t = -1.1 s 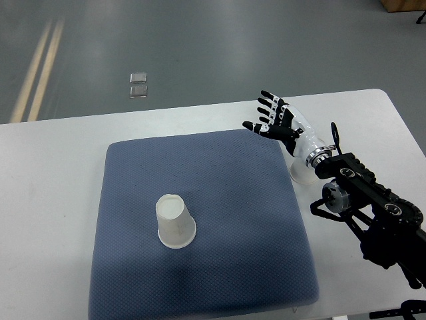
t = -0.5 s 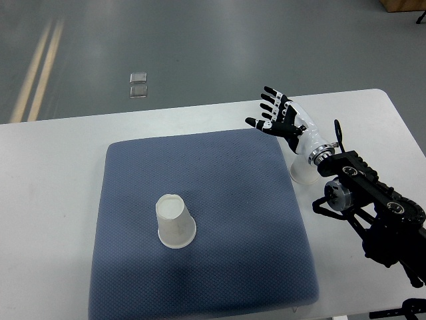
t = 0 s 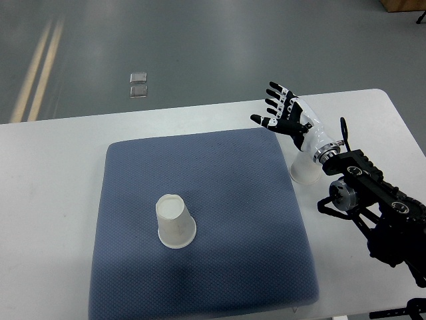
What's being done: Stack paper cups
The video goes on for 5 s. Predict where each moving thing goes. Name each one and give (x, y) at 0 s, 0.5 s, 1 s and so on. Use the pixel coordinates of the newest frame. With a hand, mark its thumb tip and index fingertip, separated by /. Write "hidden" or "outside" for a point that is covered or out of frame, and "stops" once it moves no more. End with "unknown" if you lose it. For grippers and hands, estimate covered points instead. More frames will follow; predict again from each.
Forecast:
white paper cup: (308, 162) (308, 162) (308, 162) (308, 162) (308, 162) (307, 160) (308, 147) (281, 135) (211, 144) (178, 162) (169, 186)
five-fingered robot hand: (252, 117)/(270, 83) (276, 112)/(291, 72) (299, 140)/(291, 86) (312, 171)/(286, 126) (319, 171)/(293, 134) (323, 163)/(301, 136) (322, 147)/(302, 124) (296, 132)/(274, 111) (230, 138)/(197, 117) (196, 154)/(158, 138) (183, 177)/(144, 168)

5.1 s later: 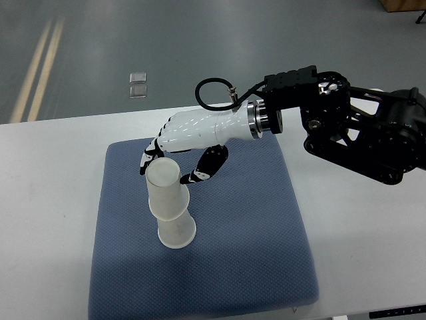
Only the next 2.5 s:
white paper cup: (167, 190) (171, 198) (173, 216) stops
five-fingered robot hand: (181, 181)/(142, 173) (185, 188)/(146, 182) (194, 203)/(134, 184) (217, 173)/(185, 149) (240, 142)/(235, 115) (258, 117)/(276, 87)

